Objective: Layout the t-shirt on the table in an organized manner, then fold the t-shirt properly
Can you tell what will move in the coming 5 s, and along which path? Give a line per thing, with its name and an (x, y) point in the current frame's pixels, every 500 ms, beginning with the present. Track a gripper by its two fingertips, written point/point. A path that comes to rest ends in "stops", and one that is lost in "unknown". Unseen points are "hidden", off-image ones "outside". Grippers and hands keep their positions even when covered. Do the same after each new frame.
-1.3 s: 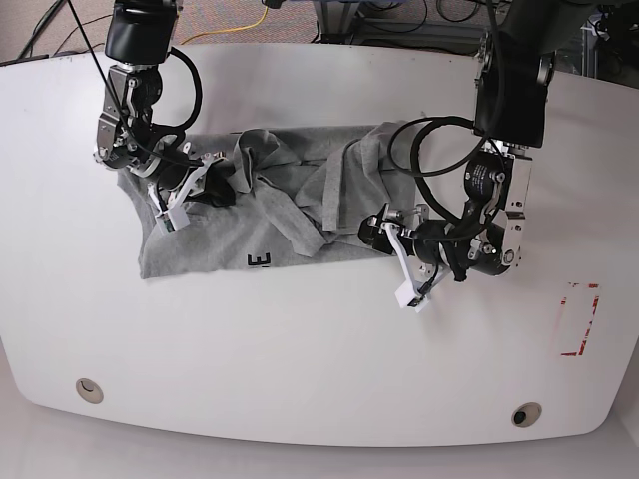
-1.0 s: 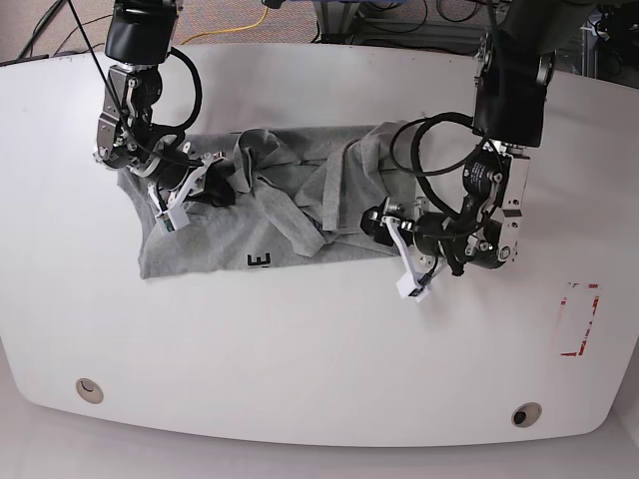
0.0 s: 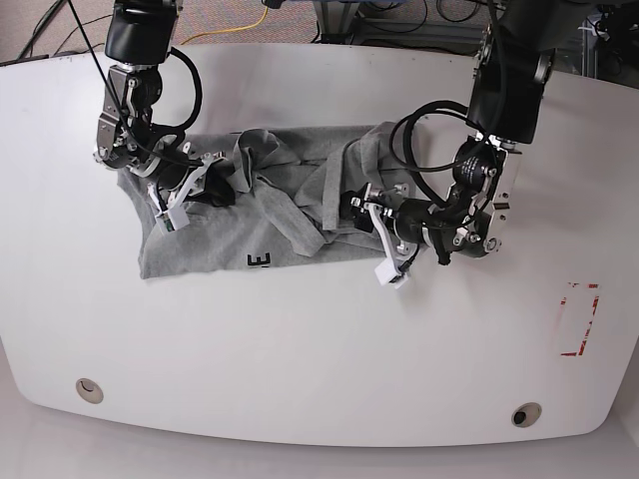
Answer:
robot's left gripper: (364, 226)/(339, 217) (348, 216)/(342, 214) (307, 214)/(302, 211) (254, 190)/(249, 186) (238, 190)/(224, 175) (232, 230)/(214, 208) (287, 256)/(265, 240) (300, 256)/(271, 238) (323, 252)/(293, 236) (327, 245)/(297, 230) (313, 238)/(302, 232)

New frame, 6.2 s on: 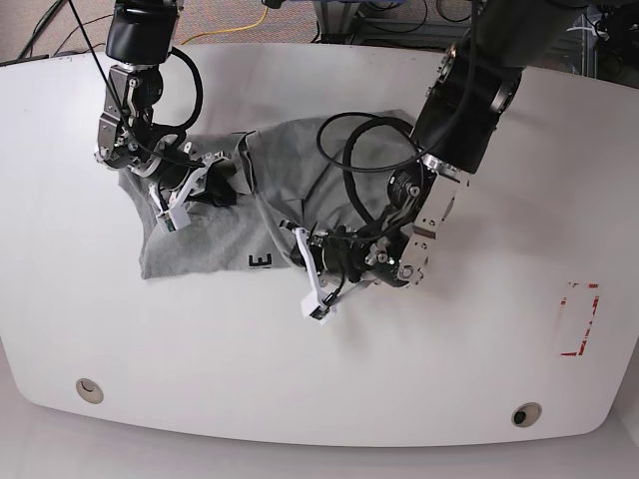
robot's left gripper: (296, 264)/(295, 263) (296, 293)/(295, 293) (275, 289)/(273, 288) (269, 291)/(262, 287) (252, 313)/(235, 304) (264, 323)/(247, 316) (297, 301)/(284, 299) (283, 282)/(272, 280) (260, 274)/(250, 271) (220, 304)/(211, 300) (308, 303)/(298, 299)

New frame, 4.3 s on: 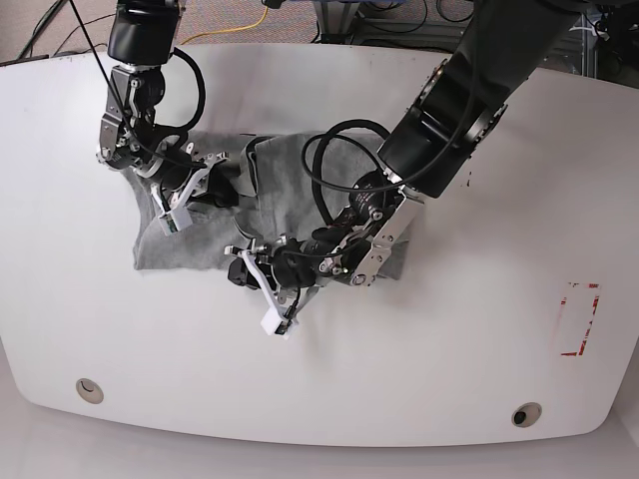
robot's left gripper: (242, 287)/(233, 284) (244, 302)/(235, 297) (347, 296)/(338, 292) (358, 262)/(350, 258) (371, 226)/(364, 222) (370, 226)/(363, 222) (372, 226)/(365, 223) stops
robot's right gripper: (231, 192)/(230, 192) (232, 193)/(231, 193) (232, 193)/(231, 193) (232, 193)/(231, 193) (232, 194)/(231, 194) (235, 188)/(210, 199) (174, 235)/(124, 243) (136, 222)/(104, 211) (145, 215)/(117, 202) (193, 225)/(168, 214) (190, 208)/(183, 205)

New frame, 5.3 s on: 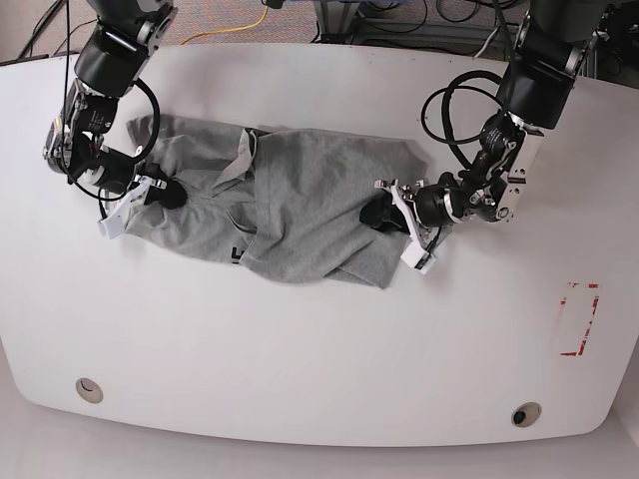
grey t-shirt: (276, 201) (281, 205) (294, 209) (308, 211) (319, 212) (325, 212) (327, 212) (331, 214) (339, 216) stops
robot's left gripper: (377, 226)/(369, 223) (371, 226)/(364, 222) (368, 224)/(361, 221) (367, 222)/(360, 218) (366, 219)/(359, 216) (364, 219)/(357, 215) stops
robot's right gripper: (179, 202)/(177, 201) (169, 225)/(166, 225) (231, 235)/(228, 236) (275, 250)/(272, 251) (319, 253)/(316, 254) (346, 248)/(343, 249) (364, 255)/(333, 270) (398, 261)/(364, 283) (431, 277)/(396, 299) (436, 242)/(404, 272) (420, 238)/(389, 272)

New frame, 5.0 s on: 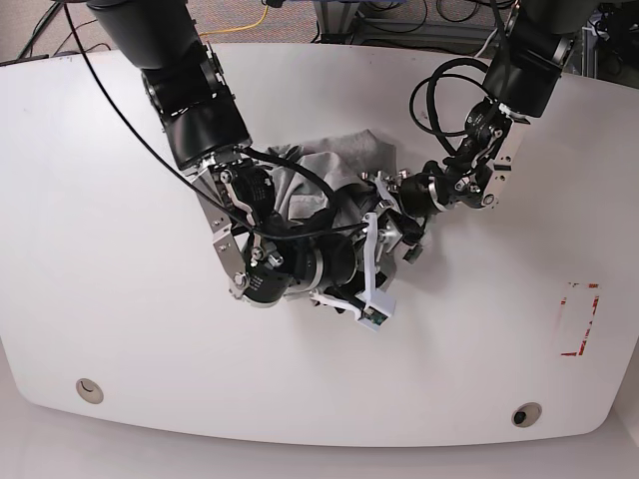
grey t-shirt: (336, 215) (335, 213) (344, 217) (354, 220) (354, 220) (354, 220) (354, 220) (354, 219) (355, 218) (361, 216) (366, 215)
robot's left gripper: (360, 218)/(353, 215) (358, 218)/(351, 214) (381, 230)/(372, 227) (409, 252)/(387, 244) (466, 270)/(442, 264) (526, 289)/(500, 287) (527, 286)/(500, 282) (525, 282)/(499, 278) (524, 277)/(498, 272) (524, 278)/(497, 273) (521, 272)/(493, 266)
robot's right gripper: (419, 238)/(388, 272) (417, 216)/(391, 255) (417, 227)/(392, 271) (394, 257)/(364, 297) (368, 253)/(335, 286) (369, 215)/(338, 245) (385, 214)/(353, 242) (393, 202)/(362, 227) (406, 200)/(402, 203) (460, 180)/(450, 191) (483, 171)/(448, 212)

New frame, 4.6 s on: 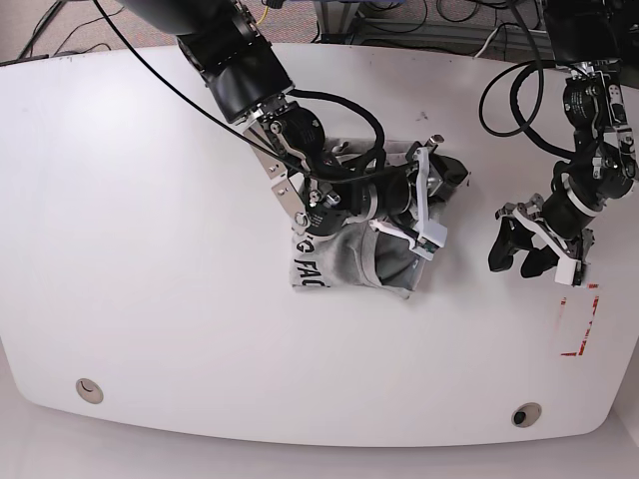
grey t-shirt: (362, 216) (366, 214) (368, 214) (368, 214) (368, 214) (371, 213) (378, 212) (353, 209) (319, 205) stops
robot's left gripper: (524, 279)/(497, 273) (521, 274)/(493, 267) (522, 281)/(494, 274) (464, 245)/(441, 239) (380, 200)/(356, 186) (399, 188)/(375, 172) (436, 207)/(414, 197) (450, 230)/(427, 219) (444, 246)/(420, 232) (430, 251)/(407, 234) (373, 226)/(349, 208)
robot's right gripper: (463, 179)/(452, 192) (485, 174)/(448, 216) (451, 250)/(411, 291) (365, 298)/(321, 323) (326, 297)/(281, 313) (326, 253)/(304, 266) (321, 236)/(316, 240) (286, 200)/(281, 203) (269, 220)/(234, 241) (277, 243)/(229, 272) (275, 272)/(233, 290)

